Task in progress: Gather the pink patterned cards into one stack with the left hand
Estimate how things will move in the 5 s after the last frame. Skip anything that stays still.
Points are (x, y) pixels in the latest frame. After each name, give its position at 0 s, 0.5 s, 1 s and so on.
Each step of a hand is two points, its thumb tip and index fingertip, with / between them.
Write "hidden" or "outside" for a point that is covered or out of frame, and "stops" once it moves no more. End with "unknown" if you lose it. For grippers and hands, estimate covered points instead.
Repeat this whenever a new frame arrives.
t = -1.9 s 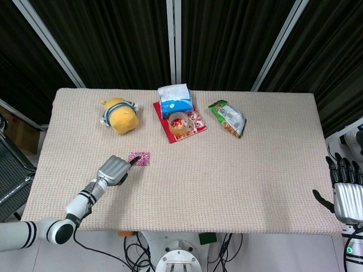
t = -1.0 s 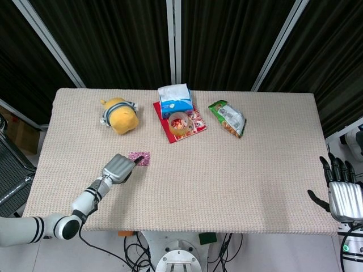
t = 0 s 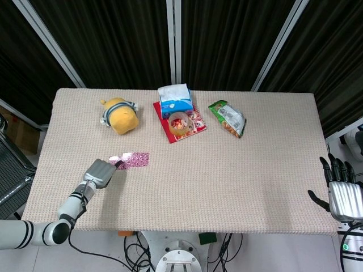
pink patterned card: (120, 163) (108, 163) stops
pink patterned card: (133, 159) (133, 159) (133, 159) (132, 159) (135, 166) (138, 177) (138, 185) stops
left robot hand: (111, 177)/(122, 162) (100, 178)/(111, 162) (107, 173)/(119, 157) (117, 173)/(129, 157) (124, 179)/(136, 164) (128, 192)/(140, 176) (127, 196)/(139, 181) (132, 197)/(149, 171) (139, 198)/(147, 165) (137, 198)/(143, 168) (133, 195)/(141, 172)

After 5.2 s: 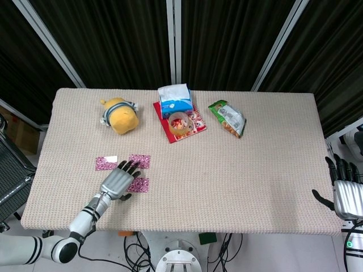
pink patterned card: (138, 185) (138, 185) (138, 186) (128, 179) (112, 165) (106, 161) stops
left robot hand: (132, 194)/(140, 173) (130, 192)/(140, 175) (130, 193)/(140, 175) (120, 186)/(129, 168) (105, 174)/(112, 156) (100, 168)/(106, 151) (98, 170)/(104, 153) (98, 171)/(106, 152) (109, 172)/(119, 150) (127, 172)/(139, 151) (131, 172)/(143, 151)

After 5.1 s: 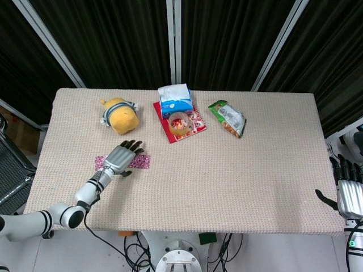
pink patterned card: (139, 162) (139, 162) (139, 162) (130, 161) (114, 160) (105, 162) stops
left robot hand: (132, 172)/(143, 151) (134, 170)/(145, 152) (134, 168)/(143, 153) (126, 167)/(133, 152) (110, 166)/(115, 152) (101, 168)/(106, 154) (101, 169)/(105, 153) (101, 169)/(107, 152) (101, 172)/(109, 150) (103, 173)/(110, 149) (104, 172)/(111, 150)
right robot hand: (316, 190)/(331, 157) (316, 190)/(330, 157) (316, 190)/(330, 157) (315, 189)/(329, 157) (312, 189)/(326, 156) (311, 189)/(324, 156) (310, 188)/(323, 155) (310, 189)/(323, 155) (312, 189)/(324, 156) stops

